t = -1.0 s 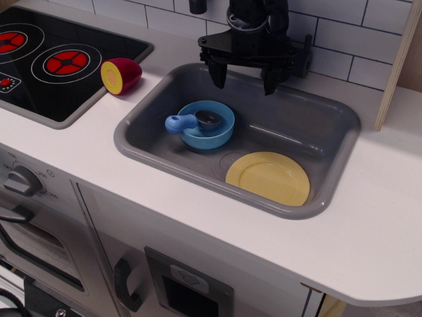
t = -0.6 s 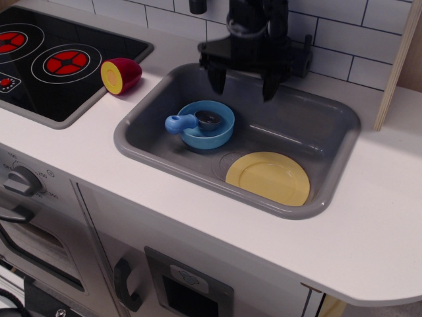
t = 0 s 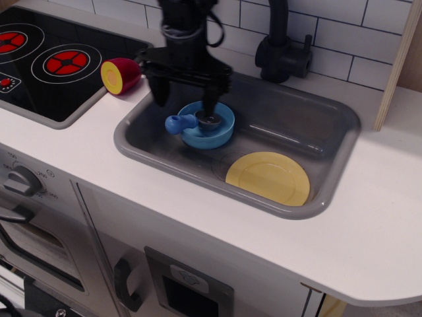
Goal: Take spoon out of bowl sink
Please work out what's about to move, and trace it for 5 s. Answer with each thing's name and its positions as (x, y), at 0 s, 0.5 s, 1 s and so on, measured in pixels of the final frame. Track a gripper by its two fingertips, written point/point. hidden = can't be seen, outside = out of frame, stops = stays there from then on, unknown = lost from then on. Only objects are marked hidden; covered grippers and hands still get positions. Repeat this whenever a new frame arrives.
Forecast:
blue-handled spoon: (192, 122) (192, 122) (192, 122) (192, 122) (192, 122) (196, 109) (200, 97) (194, 96) (187, 120) (231, 132) (271, 151)
black robot gripper: (162, 106)/(208, 115) (166, 118)/(209, 129) (167, 119)/(207, 131) (163, 123)/(201, 138) (163, 125)/(200, 141) (171, 117)/(200, 127) (179, 110)/(200, 114) (171, 108)/(193, 114) (162, 128)/(180, 138) (206, 142)/(226, 152) (249, 163)/(268, 173)

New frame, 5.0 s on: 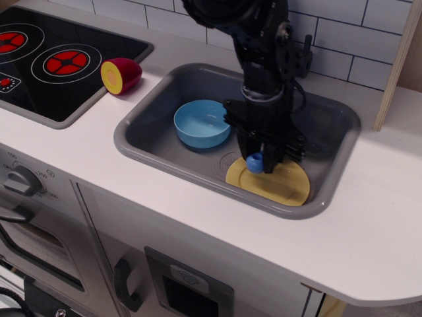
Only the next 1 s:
black robot gripper: (249, 163)/(268, 173) (242, 154)/(274, 169) (236, 145)/(280, 165)

